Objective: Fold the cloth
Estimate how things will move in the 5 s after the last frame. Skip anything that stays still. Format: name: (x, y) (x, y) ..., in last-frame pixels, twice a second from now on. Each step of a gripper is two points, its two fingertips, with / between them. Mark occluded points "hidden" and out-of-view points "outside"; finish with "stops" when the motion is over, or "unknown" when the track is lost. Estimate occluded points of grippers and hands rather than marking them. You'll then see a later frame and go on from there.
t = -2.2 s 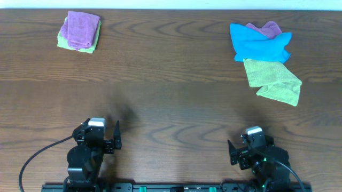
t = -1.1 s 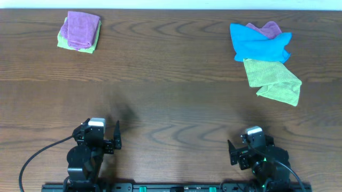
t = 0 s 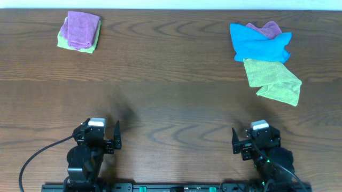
green cloth: (273, 81) (273, 81) (273, 81) (273, 81) (273, 81) (272, 80) (270, 76) (228, 68) (161, 58) (196, 65) (217, 80)
robot's right gripper: (233, 129)/(261, 122) (249, 113)/(275, 119) (272, 90)/(293, 105) (263, 71)/(278, 83) (259, 82)/(273, 95) (264, 74)/(273, 82) (268, 60)/(268, 60) (226, 29)/(226, 29) (170, 37)/(170, 37) (207, 41)/(207, 41) (211, 50)/(220, 47)

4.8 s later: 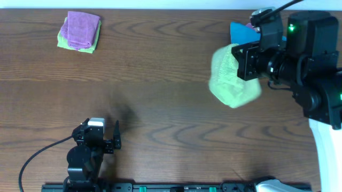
green cloth: (234, 77) (193, 84) (190, 83) (190, 83) (190, 83) (191, 82) (202, 63) (214, 43) (195, 52) (160, 73) (143, 83)
robot's right gripper: (232, 50)/(232, 50) (187, 67)/(209, 54) (197, 94)/(216, 87) (209, 95)/(224, 95) (206, 95)/(218, 95) (212, 88)/(212, 88) (209, 54)/(209, 54) (215, 22)/(215, 22) (172, 34)/(172, 34) (182, 48)/(203, 34) (169, 70)/(182, 61)

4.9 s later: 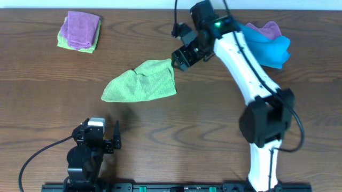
green cloth: (143, 83) (143, 83) (143, 83) (144, 81) (147, 76) (191, 54) (198, 42) (188, 53) (195, 73) (198, 81) (198, 81)
robot's right gripper: (171, 67)/(185, 58) (161, 82)/(171, 73) (159, 83)/(169, 74) (163, 79)/(170, 73) (167, 73)/(167, 73) (216, 17)/(216, 17) (191, 15)/(191, 15) (168, 25)/(168, 25) (190, 42)/(213, 34) (180, 69)/(180, 69) (171, 84)/(171, 84)

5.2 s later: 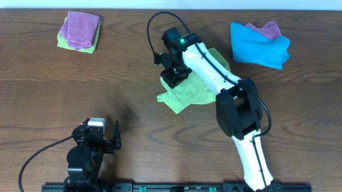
green cloth: (198, 81) (197, 80) (191, 79) (181, 77) (178, 77) (178, 77) (178, 77) (178, 77) (179, 78) (184, 84) (189, 89)
robot's right gripper: (169, 85)/(169, 85) (168, 86)/(168, 86) (155, 76)/(155, 76) (147, 63)/(147, 63) (155, 52)/(155, 52) (178, 66)/(178, 66) (202, 81)/(202, 81) (198, 98)/(198, 98) (190, 95)/(190, 95) (193, 102)/(193, 102) (199, 109)/(199, 109)

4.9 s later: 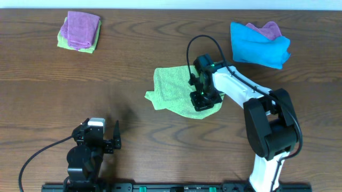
green cloth: (189, 89) (189, 89) (189, 89) (189, 89) (189, 89) (189, 89) (189, 89) (189, 89) (189, 89) (181, 82) (167, 72)
robot's left gripper: (90, 119)/(117, 122) (90, 119)/(117, 122) (109, 115)/(132, 123) (117, 110)/(138, 122) (115, 100)/(132, 109) (137, 76)/(150, 80) (152, 68)/(166, 70) (149, 75)/(163, 77) (155, 75)/(164, 75) (150, 55)/(151, 55) (138, 45)/(139, 45)
robot's right gripper: (199, 110)/(199, 110) (194, 97)/(211, 91) (200, 104)/(214, 97) (195, 112)/(219, 102) (204, 102)/(230, 94) (224, 81)/(252, 78) (237, 75)/(265, 74) (237, 75)/(265, 73) (237, 75)/(264, 73) (237, 77)/(260, 76) (203, 85)/(218, 82)

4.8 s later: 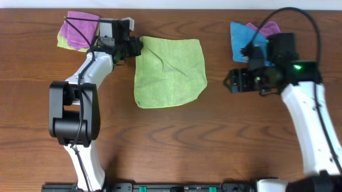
green cloth: (169, 72) (165, 73) (156, 74) (151, 74) stops
robot's left gripper: (142, 45)/(142, 45) (132, 53)/(132, 53) (117, 54)/(118, 54) (100, 64)/(121, 62) (116, 73)/(117, 73) (131, 98)/(131, 98) (132, 105)/(132, 105) stops
robot's right gripper: (222, 82)/(240, 80) (196, 90)/(210, 86) (195, 86)/(209, 81) (195, 84)/(208, 81) (198, 82)/(198, 82) (189, 80)/(189, 80) (186, 80)/(186, 80) (193, 78)/(193, 78) (188, 81)/(188, 81) (192, 85)/(192, 85) (187, 83)/(187, 83)

